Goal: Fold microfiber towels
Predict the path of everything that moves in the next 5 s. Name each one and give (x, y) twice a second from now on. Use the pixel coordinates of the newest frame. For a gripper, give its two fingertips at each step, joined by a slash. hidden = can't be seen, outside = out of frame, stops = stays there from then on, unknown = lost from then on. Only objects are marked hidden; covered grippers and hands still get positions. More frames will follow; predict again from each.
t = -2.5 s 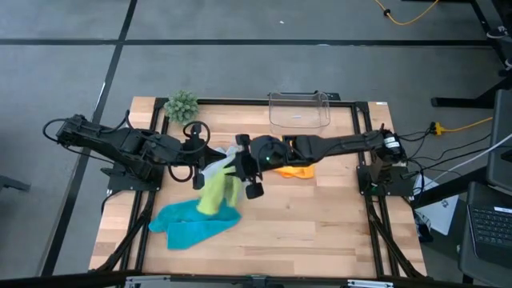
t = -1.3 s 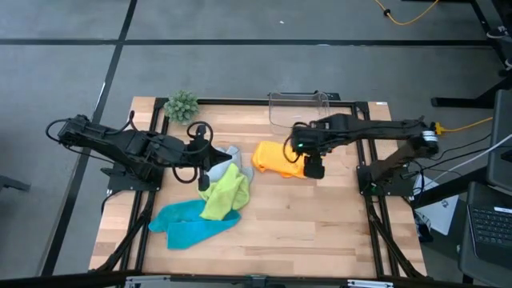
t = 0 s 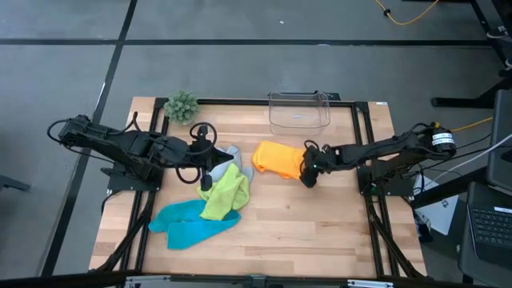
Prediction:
orange microfiber towel: (283, 161) (289, 186) (289, 186) (289, 186) (288, 184) (287, 182) (286, 181) (282, 177) (289, 187) (289, 172) (286, 149)
robot's left gripper: (234, 158)/(234, 158) (236, 159)/(236, 159) (236, 157)/(236, 157) (236, 157)/(236, 157) (236, 157)/(236, 157) (236, 157)/(236, 157) (238, 156)/(238, 156) (242, 149)/(242, 149) (249, 134)/(249, 134) (270, 142)/(270, 142) (280, 153)/(280, 153)
robot's right gripper: (304, 171)/(309, 164) (309, 221)/(306, 214) (320, 223)/(322, 214) (321, 217)/(326, 210) (319, 218)/(324, 211) (318, 213)/(321, 209) (317, 200)/(317, 199) (303, 180)/(303, 180) (300, 157)/(300, 157) (298, 162)/(297, 162) (297, 126)/(297, 126)

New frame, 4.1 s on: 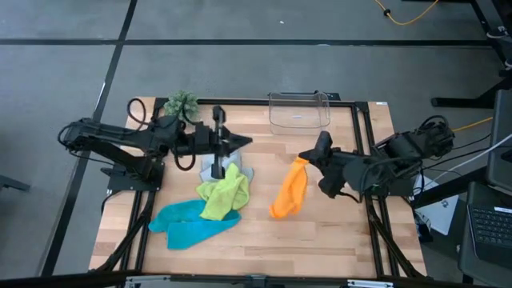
orange microfiber towel: (291, 190) (289, 167) (286, 145) (286, 148) (283, 154) (277, 151) (272, 146) (273, 144) (281, 149) (284, 151) (280, 153)
robot's left gripper: (253, 140)/(253, 140) (273, 143)/(273, 143) (280, 152)/(280, 152) (279, 138)/(279, 139) (280, 142)/(280, 149) (278, 134)/(279, 141) (279, 132)/(280, 139) (278, 125)/(279, 131) stops
robot's right gripper: (300, 156)/(300, 156) (297, 161)/(297, 161) (300, 116)/(300, 116) (294, 116)/(294, 116) (285, 112)/(285, 112) (278, 120)/(278, 120) (271, 114)/(271, 114) (280, 106)/(280, 106) (283, 115)/(283, 115) (298, 117)/(298, 117) (281, 119)/(281, 119)

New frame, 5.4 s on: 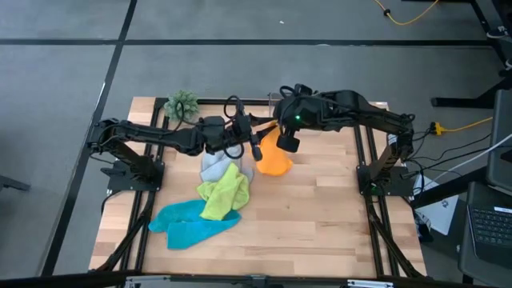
orange microfiber towel: (274, 150) (276, 146) (273, 143) (267, 140) (264, 142) (263, 146) (264, 153) (262, 158) (256, 150) (295, 130) (312, 129)
robot's left gripper: (275, 119)/(277, 125) (274, 123)/(276, 128) (273, 131)/(275, 136) (265, 143)/(266, 148) (256, 153)/(257, 157) (256, 154)/(257, 159) (254, 167)/(254, 167) (252, 176)/(252, 176) (236, 165)/(236, 166) (230, 162)/(232, 169) (253, 162)/(253, 169)
robot's right gripper: (278, 117)/(278, 117) (272, 114)/(272, 114) (266, 108)/(266, 108) (268, 101)/(268, 101) (272, 102)/(272, 102) (280, 107)/(280, 107) (289, 112)/(289, 112) (302, 101)/(302, 101) (302, 103)/(302, 103) (306, 94)/(306, 94) (288, 113)/(288, 113)

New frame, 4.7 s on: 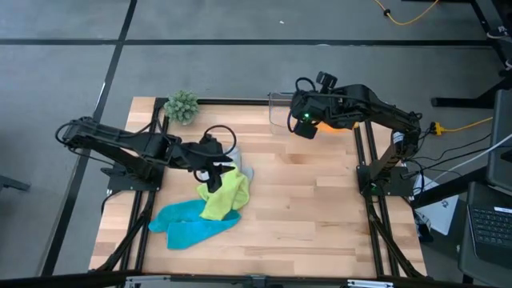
orange microfiber towel: (322, 119) (306, 136) (291, 153) (281, 159) (276, 158) (270, 157) (269, 163) (269, 161) (268, 156) stops
robot's left gripper: (233, 162)/(235, 168) (263, 160)/(264, 168) (272, 143)/(273, 151) (276, 141)/(278, 149) (275, 138)/(277, 146) (271, 154)/(271, 161) (268, 174)/(267, 181) (273, 173)/(272, 180) (274, 173)/(274, 180) (268, 174)/(268, 181) (263, 174)/(263, 180)
robot's right gripper: (303, 100)/(303, 100) (285, 114)/(285, 114) (276, 128)/(276, 128) (277, 131)/(277, 131) (275, 132)/(275, 132) (273, 130)/(273, 130) (273, 128)/(273, 128) (273, 128)/(273, 128) (272, 123)/(272, 123) stops

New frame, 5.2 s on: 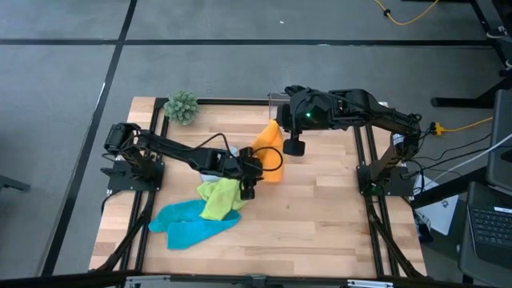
orange microfiber towel: (268, 154) (267, 154) (279, 155) (292, 156) (299, 159) (300, 162) (301, 165) (299, 178) (296, 192) (293, 200) (291, 196)
robot's left gripper: (263, 174)/(263, 179) (260, 183)/(260, 183) (240, 159)/(240, 159) (253, 159)/(253, 159) (265, 130)/(265, 130) (253, 135)/(253, 135) (258, 169)/(258, 169) (258, 217)/(258, 217) (256, 237)/(256, 237) (257, 211)/(257, 211) (253, 191)/(253, 191)
robot's right gripper: (275, 122)/(275, 122) (295, 115)/(295, 115) (299, 120)/(299, 120) (330, 147)/(330, 147) (339, 122)/(339, 122) (342, 122)/(342, 122) (348, 163)/(348, 163) (351, 202)/(351, 202) (349, 233)/(349, 233) (347, 216)/(347, 216) (341, 193)/(341, 193)

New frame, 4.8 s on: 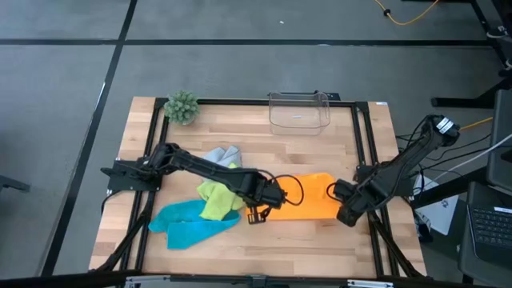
orange microfiber towel: (291, 198) (290, 194) (289, 190) (287, 187) (286, 186) (287, 186) (296, 184) (301, 183) (301, 183) (296, 201) (300, 202)
robot's left gripper: (255, 199)/(255, 199) (253, 181)/(253, 181) (250, 173)/(250, 173) (245, 169)/(246, 174) (246, 165)/(247, 170) (245, 168)/(246, 173) (245, 167)/(246, 172) (245, 166)/(246, 171) (245, 166)/(246, 172) (246, 165)/(247, 170) (231, 196)/(232, 201)
robot's right gripper: (344, 203)/(344, 203) (341, 183)/(341, 183) (336, 176)/(336, 176) (334, 177)/(338, 171) (331, 180)/(333, 174) (323, 196)/(325, 190) (345, 191)/(347, 186) (321, 199)/(322, 195) (299, 192)/(301, 189) (301, 214)/(301, 210) (302, 206)/(303, 202)

